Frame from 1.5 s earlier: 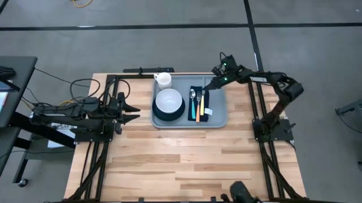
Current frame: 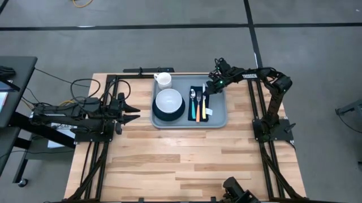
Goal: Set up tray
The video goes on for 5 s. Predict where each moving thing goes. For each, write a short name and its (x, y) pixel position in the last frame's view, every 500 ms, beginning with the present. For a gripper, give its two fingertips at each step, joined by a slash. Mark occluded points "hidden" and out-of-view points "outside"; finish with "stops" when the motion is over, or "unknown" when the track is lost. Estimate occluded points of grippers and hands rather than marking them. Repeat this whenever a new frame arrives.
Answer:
robot's right gripper: (202, 95)/(203, 95) (202, 95)/(203, 95) (203, 95)/(204, 95) (203, 95)/(204, 95) (206, 95)/(207, 95) (209, 91)/(209, 89) (221, 110)/(220, 107) (218, 116)/(218, 114) stops

